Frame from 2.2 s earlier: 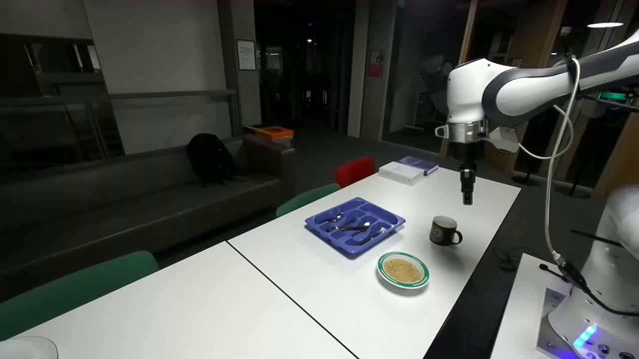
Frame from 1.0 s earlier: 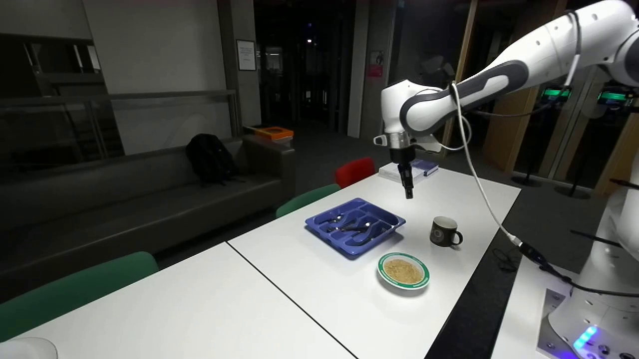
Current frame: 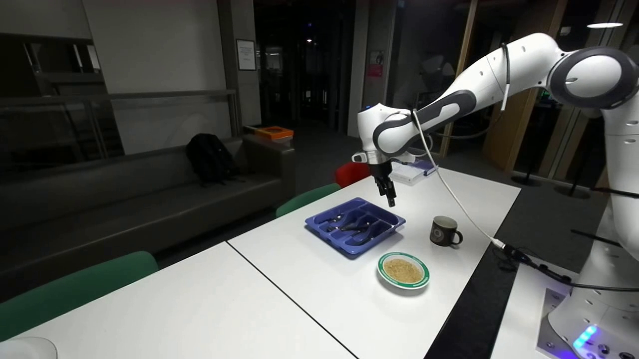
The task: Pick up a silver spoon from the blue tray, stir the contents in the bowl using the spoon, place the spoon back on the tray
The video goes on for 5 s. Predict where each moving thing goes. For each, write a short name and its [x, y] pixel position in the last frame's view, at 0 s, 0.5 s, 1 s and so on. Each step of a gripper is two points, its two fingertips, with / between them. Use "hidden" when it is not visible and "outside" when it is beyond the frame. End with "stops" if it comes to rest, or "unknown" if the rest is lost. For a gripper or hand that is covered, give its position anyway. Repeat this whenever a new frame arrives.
gripper: [383, 195]/[392, 205] [374, 192]/[385, 202] [374, 202]/[385, 211] [366, 212]/[379, 219] [361, 211]/[375, 217] [345, 211]/[358, 222] [341, 214]/[351, 228] [344, 213]/[355, 227] [347, 219]/[358, 233] [349, 215]/[359, 229] [350, 214]/[359, 227]

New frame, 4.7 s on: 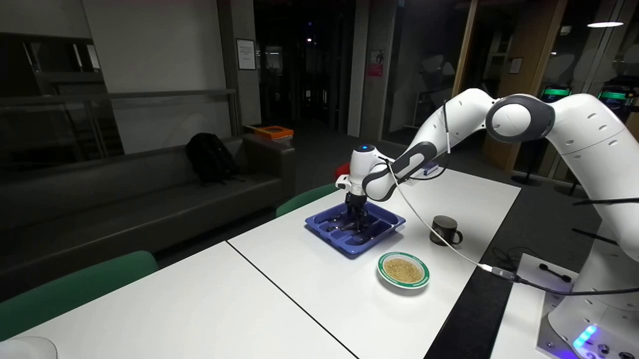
silver spoon: [347, 228] [347, 228] [347, 228] [347, 228] [346, 226] [346, 226] [342, 221] [349, 210] [383, 211] [401, 221] [414, 235]
gripper: [349, 214]/[359, 227] [349, 217]/[358, 229] [348, 221]/[357, 234] [348, 223]/[355, 233] [350, 226]/[352, 229] [350, 227]/[351, 228] [346, 222]/[347, 223] [350, 207]/[351, 209] [387, 209]/[389, 210] [406, 217]/[408, 218] [417, 230]/[420, 232]

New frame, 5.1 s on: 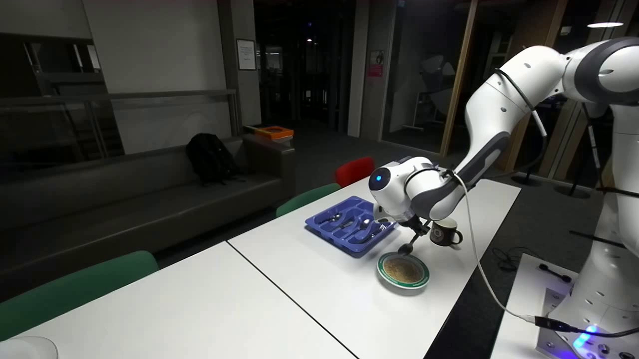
silver spoon: [415, 237] [416, 244] [416, 245] [415, 248] [414, 250] [413, 252] [412, 253] stops
gripper: [418, 231]/[420, 233] [421, 237]/[424, 239] [421, 238]/[424, 240] [422, 241]/[425, 243] [423, 244]/[427, 246] [416, 244]/[419, 246] [415, 243]/[418, 245] [414, 245]/[417, 247] [413, 246]/[416, 248] [410, 246]/[413, 248] [408, 250]/[411, 252]

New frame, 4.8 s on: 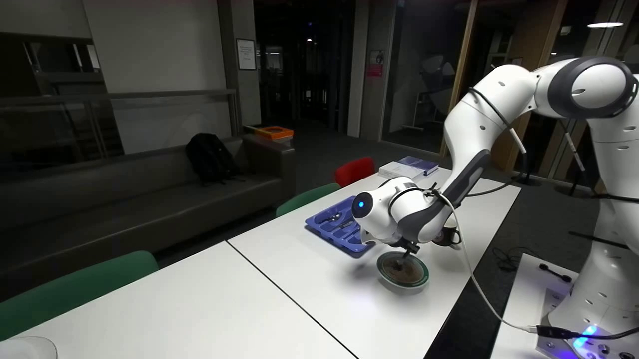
silver spoon: [407, 254] [409, 259] [413, 262] [418, 263] [421, 261] [421, 257] [423, 254] stops
gripper: [409, 248]/[412, 250] [409, 254]/[412, 256] [413, 258]/[416, 260] [420, 259]/[423, 261] [423, 255]/[426, 257] [422, 252]/[425, 254] [428, 245]/[431, 248] [434, 245]/[437, 247] [438, 241]/[441, 243] [436, 239]/[438, 242] [433, 242]/[436, 245]

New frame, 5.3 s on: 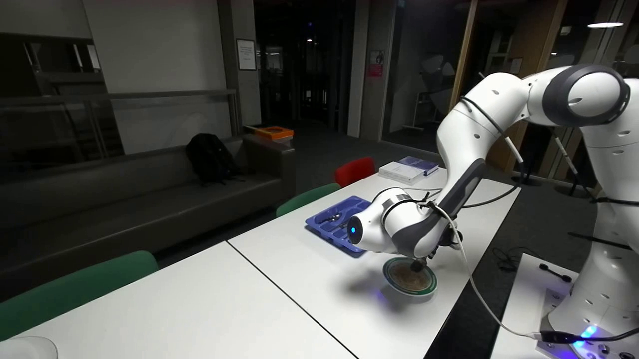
silver spoon: [425, 254] [422, 257] [419, 259] [413, 261] [407, 255] [410, 256] [415, 257] [419, 258] stops
gripper: [432, 244]/[435, 246] [428, 247]/[430, 249] [422, 251]/[425, 253] [414, 255]/[417, 257] [405, 249]/[408, 251] [410, 248]/[412, 250] [420, 249]/[423, 251] [425, 250]/[428, 253] [430, 249]/[432, 252] [431, 249]/[433, 252] [426, 254]/[429, 256]

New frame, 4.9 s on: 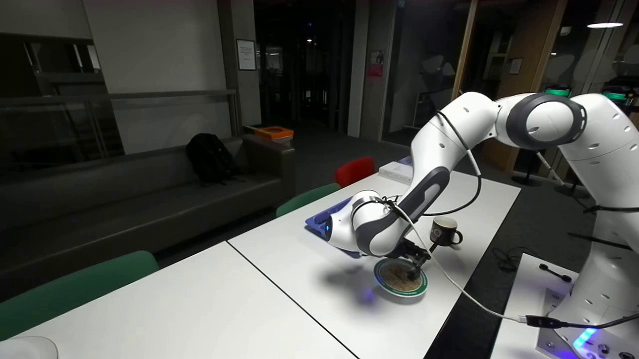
silver spoon: [422, 260] [419, 259] [414, 258] [412, 260] [409, 261] [410, 259] [411, 257] [412, 255] [407, 244] [402, 234] [397, 224]
gripper: [427, 253]/[429, 255] [420, 257]/[422, 260] [414, 258]/[416, 260] [411, 260]/[413, 262] [408, 261]/[410, 263] [406, 260]/[408, 262] [406, 260]/[408, 263] [412, 256]/[414, 258] [422, 247]/[424, 250] [420, 242]/[422, 245] [398, 215]/[400, 217]

